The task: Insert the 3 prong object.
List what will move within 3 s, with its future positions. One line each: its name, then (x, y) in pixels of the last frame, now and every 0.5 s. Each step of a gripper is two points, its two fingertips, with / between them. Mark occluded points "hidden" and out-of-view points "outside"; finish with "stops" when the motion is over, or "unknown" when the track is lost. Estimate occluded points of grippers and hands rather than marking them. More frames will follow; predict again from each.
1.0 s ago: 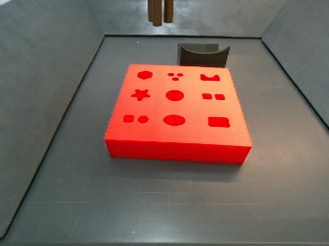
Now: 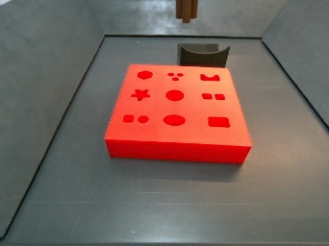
brown three-prong peg: (187, 6) (186, 14) (185, 22) (185, 32) (182, 41) (179, 51) (176, 55)
robot gripper: outside outside (174, 20)/(202, 21) (174, 32)/(200, 31) (171, 42)/(197, 40) (168, 53)/(193, 51) (166, 58)/(189, 56)

